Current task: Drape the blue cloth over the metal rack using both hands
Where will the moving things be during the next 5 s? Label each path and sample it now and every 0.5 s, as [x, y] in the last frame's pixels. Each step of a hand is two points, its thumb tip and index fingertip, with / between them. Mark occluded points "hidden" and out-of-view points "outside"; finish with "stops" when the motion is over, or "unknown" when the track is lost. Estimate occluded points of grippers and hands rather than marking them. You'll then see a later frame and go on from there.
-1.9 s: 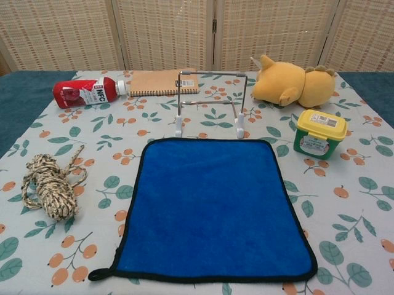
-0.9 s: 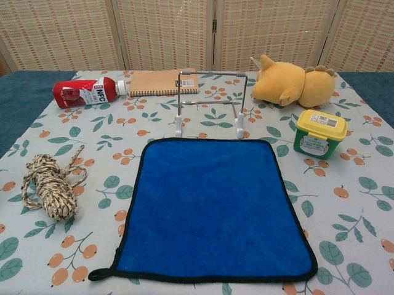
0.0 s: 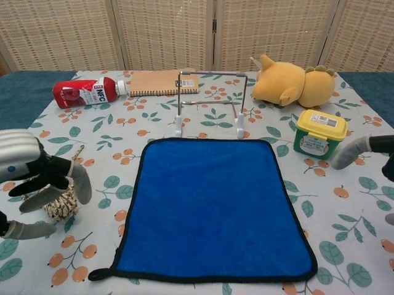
left robot hand: [54, 229]/[85, 202] [86, 272]/[117, 248] [103, 280]/[132, 256] [109, 277]/[136, 252] [107, 282]/[135, 257] [115, 274]/[137, 253] [123, 260]/[135, 252] [125, 258]/[135, 253] [126, 260]/[135, 254] [124, 261]/[135, 255] [127, 256]/[134, 248]
right robot hand: [387, 218]/[334, 167] [352, 237]/[304, 193] [340, 247]/[293, 205] [339, 251]/[292, 208] [341, 254]/[294, 211] [337, 255]/[293, 214] [333, 252]/[291, 212] [318, 269]/[276, 230] [311, 280]/[270, 242] [302, 276]/[266, 244] [289, 251]/[271, 236]

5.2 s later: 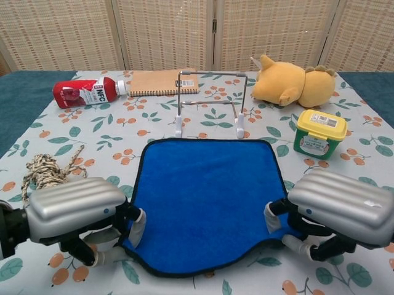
blue cloth with dark backing: [209, 202] [213, 178] [219, 140] [220, 110] [218, 90] [217, 81] [215, 83] [212, 87] [211, 93] [211, 101] [211, 101]
left robot hand: [128, 254]/[133, 245] [144, 175]/[152, 168] [177, 100]/[182, 92] [186, 58]/[189, 50] [179, 29]/[180, 21] [172, 20]/[172, 12] [172, 27]/[172, 18] [170, 33]/[170, 24] [164, 43]/[167, 22] [158, 55]/[165, 15] [118, 53]/[128, 26]
right robot hand: [284, 239]/[274, 232] [279, 176]/[271, 168] [282, 96]/[276, 87] [278, 54]/[274, 45] [270, 30]/[267, 20] [265, 19]/[263, 10] [265, 22]/[262, 14] [258, 31]/[256, 23] [259, 42]/[256, 17] [265, 55]/[261, 0] [307, 38]/[295, 18]

